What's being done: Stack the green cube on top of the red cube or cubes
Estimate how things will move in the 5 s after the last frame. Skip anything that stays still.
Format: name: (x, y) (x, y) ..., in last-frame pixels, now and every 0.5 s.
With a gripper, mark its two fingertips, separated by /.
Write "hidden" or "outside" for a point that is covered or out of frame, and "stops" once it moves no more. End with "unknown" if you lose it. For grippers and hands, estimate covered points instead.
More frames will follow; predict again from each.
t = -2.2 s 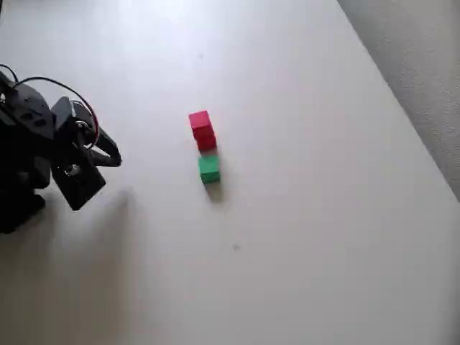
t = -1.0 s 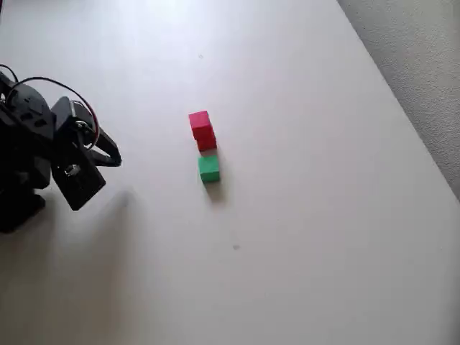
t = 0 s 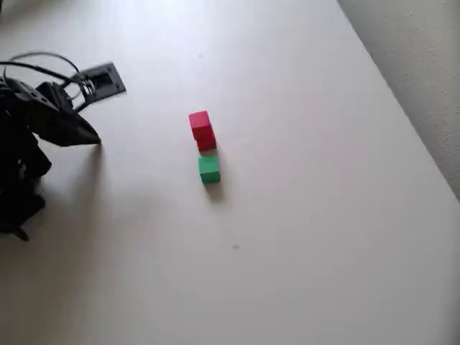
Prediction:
green cube: (209, 169) (209, 169) (209, 169) (209, 169) (209, 169) (209, 169) (209, 169) (209, 164) (205, 140) (197, 109) (193, 105)
black robot gripper: (100, 142)/(101, 140) (105, 153)/(105, 150) (109, 163)/(110, 160) (123, 166)/(132, 152) (148, 164)/(179, 147) (175, 164)/(215, 155) (191, 169)/(225, 164) (197, 167)/(221, 164) (196, 144)/(215, 141) (188, 113)/(208, 109) (183, 109)/(204, 105)

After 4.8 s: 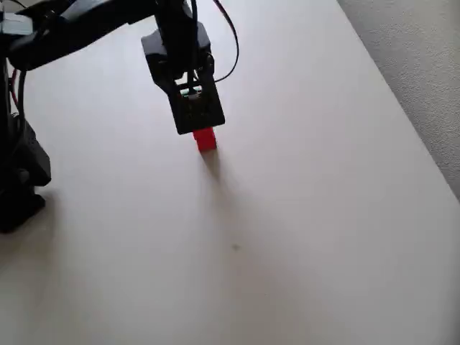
black robot gripper: (183, 108)/(203, 103) (184, 110)/(204, 106) (184, 112)/(212, 106) (175, 102)/(210, 93) (158, 84)/(198, 74) (141, 87)/(176, 78) (126, 123)/(139, 116) (119, 157)/(122, 158) (120, 165)/(123, 162) (122, 161)/(125, 157) (122, 161)/(125, 157)

